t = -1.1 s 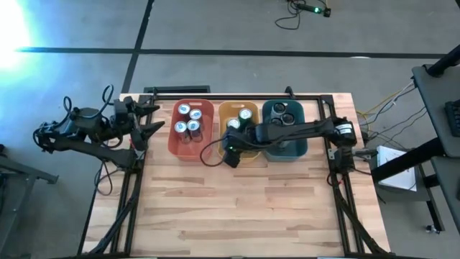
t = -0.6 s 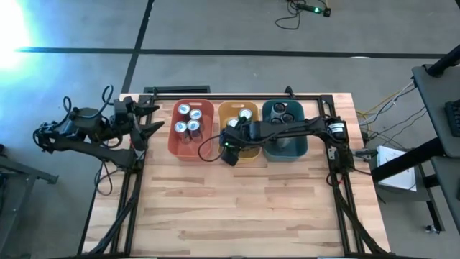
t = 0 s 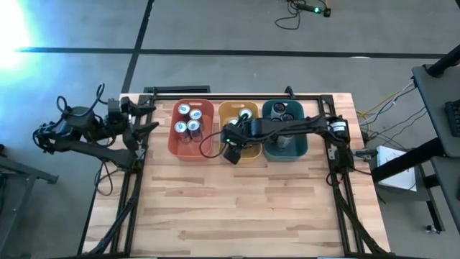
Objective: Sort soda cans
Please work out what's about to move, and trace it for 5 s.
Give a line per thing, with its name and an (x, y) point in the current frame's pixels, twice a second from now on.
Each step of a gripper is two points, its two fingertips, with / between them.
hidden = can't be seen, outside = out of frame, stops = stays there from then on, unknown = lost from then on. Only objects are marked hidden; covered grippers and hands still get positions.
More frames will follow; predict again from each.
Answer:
left gripper: (156, 108)/(159, 124) (154, 112)/(158, 127) (159, 113)/(163, 131) (174, 124)/(180, 140) (178, 130)/(183, 145) (180, 135)/(182, 149) (181, 140)/(181, 153) (181, 143)/(180, 158) (182, 147)/(180, 163) stops
right gripper: (227, 140)/(245, 145) (233, 134)/(248, 141) (253, 134)/(259, 139) (282, 139)/(284, 141) (292, 144)/(293, 145) (296, 148)/(297, 150) (297, 151)/(297, 153) (293, 153)/(294, 155) (289, 154)/(290, 156) stops

